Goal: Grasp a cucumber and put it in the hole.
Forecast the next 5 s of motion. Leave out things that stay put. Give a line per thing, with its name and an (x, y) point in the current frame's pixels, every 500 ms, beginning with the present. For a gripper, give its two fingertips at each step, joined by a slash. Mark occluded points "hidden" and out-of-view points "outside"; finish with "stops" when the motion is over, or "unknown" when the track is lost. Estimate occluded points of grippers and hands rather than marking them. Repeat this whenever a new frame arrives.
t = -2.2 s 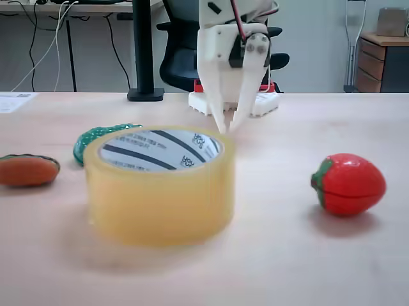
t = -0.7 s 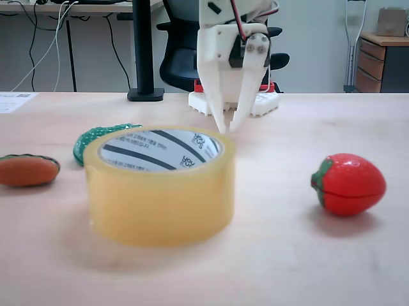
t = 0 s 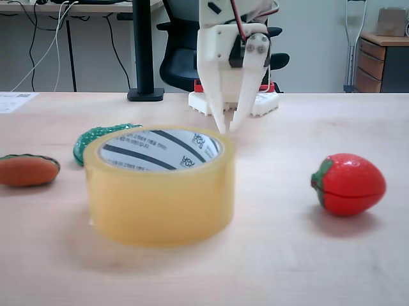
white robot gripper: (223, 133)/(231, 131) (223, 133)/(231, 131) (223, 133)/(231, 131) (223, 133)/(231, 131) (222, 132)/(230, 131) (214, 124)/(222, 123) (192, 87)/(201, 85) (148, 52)/(163, 52) (117, 64)/(152, 67) (119, 102)/(165, 107) (107, 121)/(149, 126)

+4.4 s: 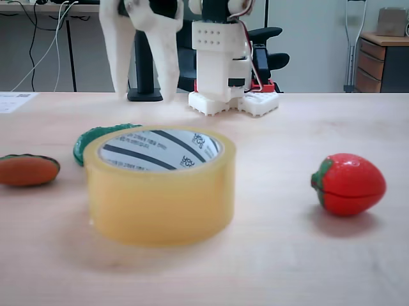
green toy cucumber: (110, 143) (110, 143) (110, 143) (110, 143) (110, 143) (111, 142) (116, 135) (116, 110) (115, 85) (124, 41) (180, 45)
white robot gripper: (121, 98)/(169, 103) (109, 117)/(152, 122) (97, 134)/(138, 140) (92, 143)/(129, 150) (91, 147)/(119, 157) (93, 147)/(116, 157) (99, 141)/(118, 152) (98, 119)/(116, 128) (98, 96)/(114, 104) (104, 57)/(125, 62) (159, 66)/(189, 69)

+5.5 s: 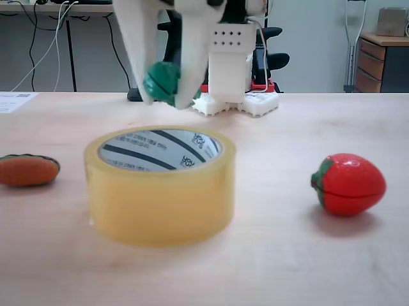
green toy cucumber: (170, 85) (166, 89) (162, 92) (164, 185) stops
white robot gripper: (148, 103)/(181, 108) (144, 107)/(177, 113) (140, 112)/(173, 117) (139, 116)/(238, 116) (139, 100)/(267, 83) (140, 40)/(232, 34) (162, 55)/(229, 53) (183, 70)/(225, 72) (198, 88)/(224, 91) (206, 100)/(219, 100) (209, 115)/(217, 113)

